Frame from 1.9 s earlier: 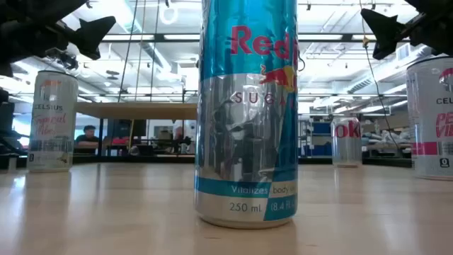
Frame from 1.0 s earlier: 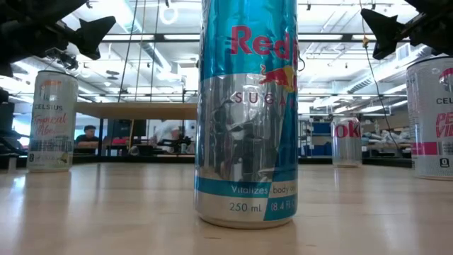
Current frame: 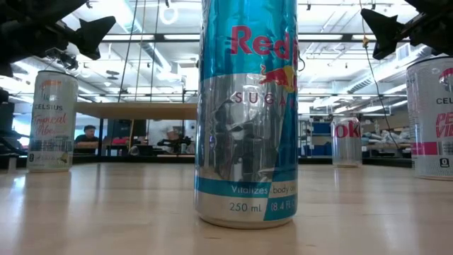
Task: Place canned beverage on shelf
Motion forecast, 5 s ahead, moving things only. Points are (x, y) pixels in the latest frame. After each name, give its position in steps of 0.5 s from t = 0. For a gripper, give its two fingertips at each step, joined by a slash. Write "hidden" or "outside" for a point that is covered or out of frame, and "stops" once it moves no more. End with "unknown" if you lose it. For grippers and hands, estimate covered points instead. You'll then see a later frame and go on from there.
robot's left gripper: (115, 21)/outside (115, 21)/outside (115, 21)/outside (115, 21)/outside (115, 21)/outside (115, 20)/outside (119, 29)/(96, 9) (130, 14)/outside (174, 6)/outside (207, 8)/outside (228, 29)/(233, 16)

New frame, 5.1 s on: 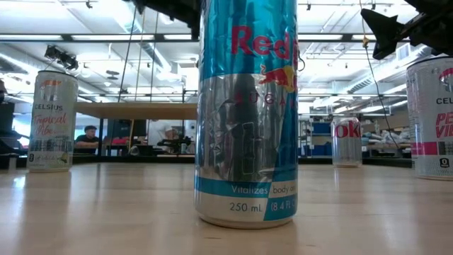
robot's left gripper: (232, 35)/(238, 23) (244, 50)/(251, 41) (243, 34)/(250, 24) (238, 34)/(245, 24) (205, 35)/(208, 20) (155, 45)/(151, 24) (128, 48)/(121, 32) (103, 36)/(94, 20) (97, 28)/(90, 11) (76, 67)/(68, 56) (73, 85)/(62, 73)

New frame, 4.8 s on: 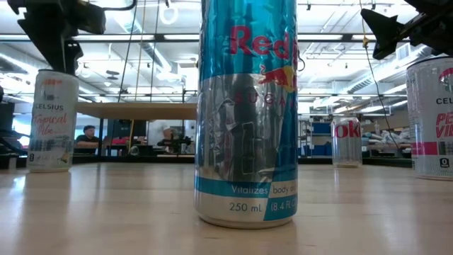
white Celsius Tropical Vibe can: (53, 120) (57, 121) (57, 122) (57, 122) (57, 122) (57, 122) (58, 122) (67, 107) (81, 81) (108, 59) (129, 59)
robot's left gripper: (71, 85)/(61, 74) (72, 83)/(61, 72) (72, 84)/(62, 71) (73, 88)/(65, 76) (75, 90)/(67, 78) (72, 95)/(65, 85) (71, 95)/(65, 87) (71, 90)/(62, 81) (77, 61)/(73, 49) (113, 42)/(115, 31) (133, 38)/(139, 32)

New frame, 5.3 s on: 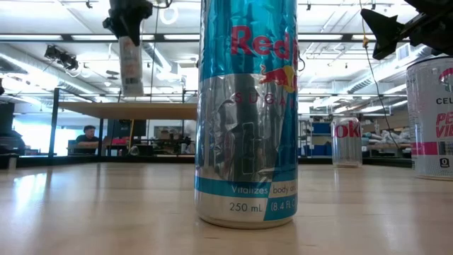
white Celsius Tropical Vibe can: (131, 65) (120, 73) (118, 79) (117, 80) stops
robot's left gripper: (128, 51)/(136, 46) (118, 56)/(126, 52) (116, 62)/(126, 59) (116, 63)/(126, 60) (115, 68)/(124, 66) (115, 67)/(124, 64) (115, 67)/(125, 64) (116, 67)/(125, 63) (118, 67)/(127, 64) (118, 66)/(127, 63) (119, 58)/(127, 56)

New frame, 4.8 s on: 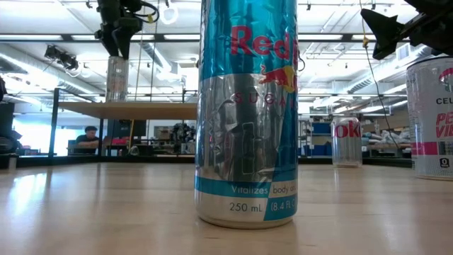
robot's left gripper: (118, 61)/(127, 59) (125, 55)/(133, 51) (143, 45)/(150, 38) (164, 29)/(167, 15) outside outside (234, 30)/(230, 4) (236, 53)/(232, 33) (236, 66)/(231, 46) (237, 69)/(233, 49) (235, 70)/(231, 50)

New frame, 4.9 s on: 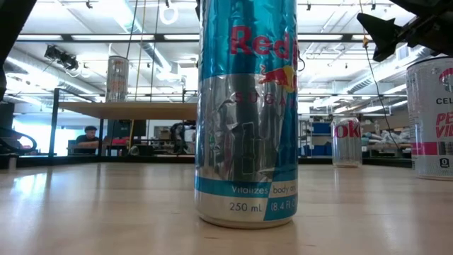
robot's left gripper: (236, 70)/(231, 49) (237, 71)/(234, 51) (237, 68)/(235, 49) (235, 70)/(233, 52) (236, 68)/(237, 50) (241, 56)/(245, 41) (247, 53)/(253, 32) (239, 60)/(248, 36) (233, 76)/(241, 53) (232, 86)/(239, 61) (241, 87)/(248, 62)

